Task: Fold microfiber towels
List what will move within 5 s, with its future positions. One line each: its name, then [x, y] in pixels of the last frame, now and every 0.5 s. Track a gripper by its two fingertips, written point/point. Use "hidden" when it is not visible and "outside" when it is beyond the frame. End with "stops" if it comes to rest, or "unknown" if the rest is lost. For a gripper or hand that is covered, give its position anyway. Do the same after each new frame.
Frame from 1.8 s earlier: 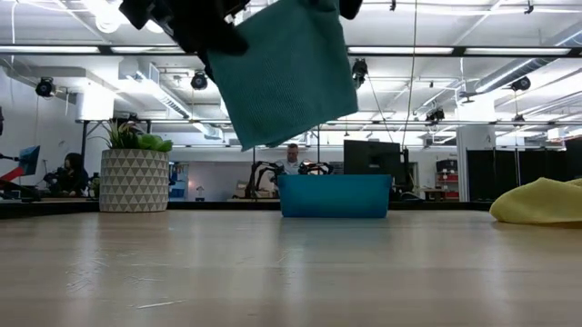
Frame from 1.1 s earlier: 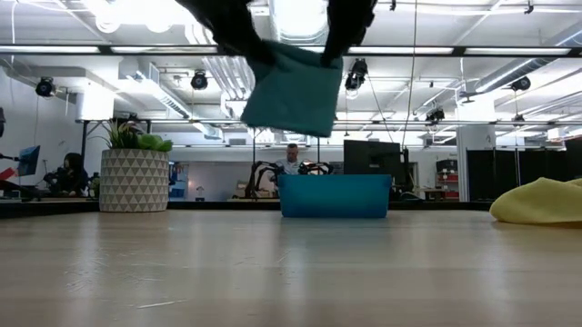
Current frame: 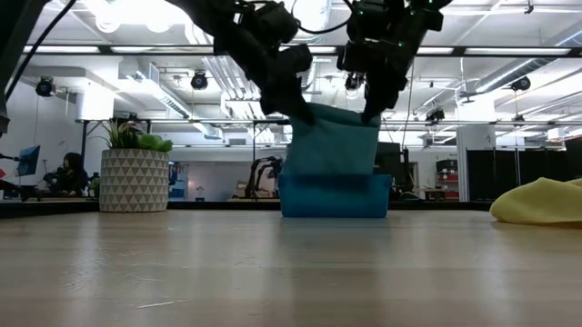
teal microfiber towel: [331, 150] [334, 157] [338, 165] [337, 173] [335, 181] [335, 189] hidden hidden hidden hidden hidden
robot's left gripper: [308, 119]/[308, 119] [309, 128]/[309, 128] [312, 138]/[312, 138] [306, 156]/[306, 156] [308, 166]/[308, 166] [302, 168]/[304, 168] [294, 157]/[299, 159] [314, 176]/[316, 176] [305, 157]/[305, 157] [299, 105]/[299, 105] [305, 106]/[305, 105]
robot's right gripper: [364, 122]/[364, 122] [367, 127]/[367, 127] [372, 134]/[372, 134] [364, 157]/[364, 157] [364, 163]/[364, 163] [367, 174]/[367, 174] [351, 154]/[353, 154] [355, 174]/[355, 174] [356, 154]/[356, 154] [438, 122]/[438, 122] [507, 165]/[506, 169]

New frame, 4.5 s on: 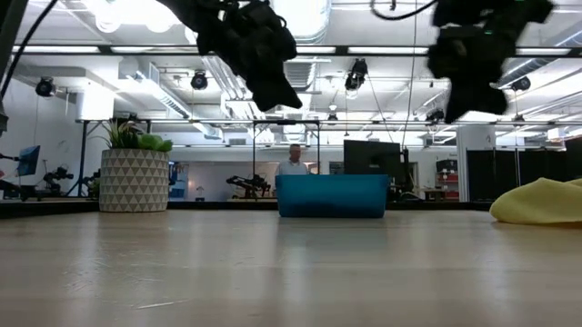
yellow microfiber towel: [547, 203] [547, 203] [547, 203] [545, 206] [537, 209] [531, 212] [531, 212] [526, 206] [517, 197] [453, 175] [403, 157]
robot's left gripper: [299, 105]/[299, 105] [305, 106]/[305, 105] [309, 97]/[309, 97] [310, 91]/[310, 91] [286, 15]/[286, 14] outside [167, 33]/[167, 33] [202, 42]/[202, 42] [215, 41]/[215, 40] outside [287, 73]/[278, 46]
robot's right gripper: [438, 122]/[438, 122] [507, 165]/[506, 169] [504, 199]/[505, 199] [501, 217]/[514, 224] [370, 176]/[388, 201] outside/[262, 16] [389, 83]/[400, 99] [507, 220]/[523, 225] [509, 195]/[509, 195] [407, 9]/[407, 9] [365, 26]/[365, 26]

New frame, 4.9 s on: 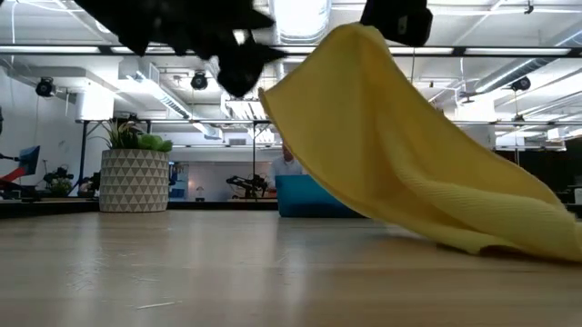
yellow microfiber towel: [403, 158] [403, 155] [374, 159] [338, 166] [324, 167] [324, 166] [325, 165] [325, 163] [318, 144] [322, 80] [325, 100]
robot's left gripper: [281, 44]/[270, 19] [291, 119]/[288, 98] [264, 59]/[264, 59] [262, 12]/[262, 12] [270, 4]/[270, 4] [268, 1]/[268, 1] [267, 1]/[267, 1] [267, 1]/[267, 1] [224, 18]/[224, 18] [227, 7]/[227, 7] [222, 52]/[222, 52]
robot's right gripper: [367, 27]/[367, 27] [365, 19]/[365, 19] [360, 25]/[360, 25] outside outside/[293, 19] [290, 81]/[304, 91] [331, 155]/[338, 161] [378, 201]/[380, 203] [397, 100]/[397, 100] [400, 14]/[400, 14] [400, 16]/[400, 16]

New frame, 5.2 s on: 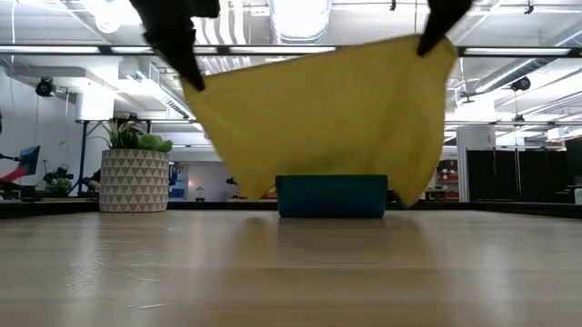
yellow microfiber towel: [327, 123] [346, 152] [348, 155] [380, 155] [440, 151] [441, 149] [391, 141] [377, 129] [378, 128] [371, 126] [361, 122]
robot's left gripper: [205, 84]/[205, 84] [156, 129]/[156, 129] [62, 175]/[62, 175] [134, 68]/[134, 68] [189, 29]/[189, 29] [287, 12]/[287, 12] [342, 97]/[347, 73] [329, 126]/[337, 110] [332, 133]/[336, 124] [333, 149]/[336, 140] [340, 138]/[340, 135]
robot's right gripper: [416, 49]/[416, 49] [485, 105]/[485, 105] outside [507, 49]/[507, 49] [428, 29]/[428, 29] [388, 27]/[388, 27] outside outside outside outside outside

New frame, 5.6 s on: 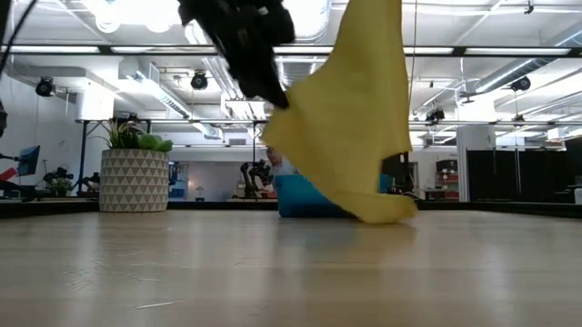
yellow microfiber towel: [349, 116] [323, 98] [320, 113] [325, 142] [339, 157] [332, 146] [313, 127] [312, 126] [312, 123] [324, 137] [348, 180]
robot's left gripper: [287, 112]/[287, 112] [245, 59]/[245, 59] [244, 57]/[244, 57] [229, 113]/[229, 113] [206, 116]/[206, 116] [129, 127]/[129, 127] [81, 74]/[81, 74] [172, 59]/[172, 59] [215, 35]/[215, 35] [188, 65]/[188, 65] [60, 65]/[60, 65]
robot's right gripper: outside [373, 2]/[373, 2] [372, 22]/[372, 22] [406, 81]/[406, 81] [478, 116]/[478, 116] outside outside [498, 34]/[498, 34] [405, 40]/[405, 40] [440, 63]/[440, 63] outside

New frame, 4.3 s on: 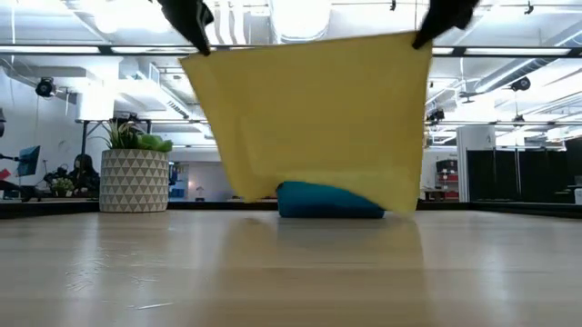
yellow microfiber towel: [314, 120] [338, 163] [363, 205] [373, 224] [376, 206] [354, 229] [335, 250] [330, 246] [318, 242] [305, 241] [304, 241]
robot's left gripper: [209, 50]/[209, 50] [122, 71]/[122, 71] [72, 101]/[72, 101] [158, 229]/[158, 229] [96, 250]/[96, 250] [117, 192]/[117, 192] [271, 179]/[271, 179] [258, 227]/[258, 227] [221, 190]/[221, 190] [39, 93]/[39, 93] outside
robot's right gripper: [411, 43]/[411, 43] [504, 67]/[504, 67] outside outside outside outside [495, 178]/[498, 181] [472, 191]/[472, 191] [459, 156]/[459, 156] [530, 41]/[530, 42] outside

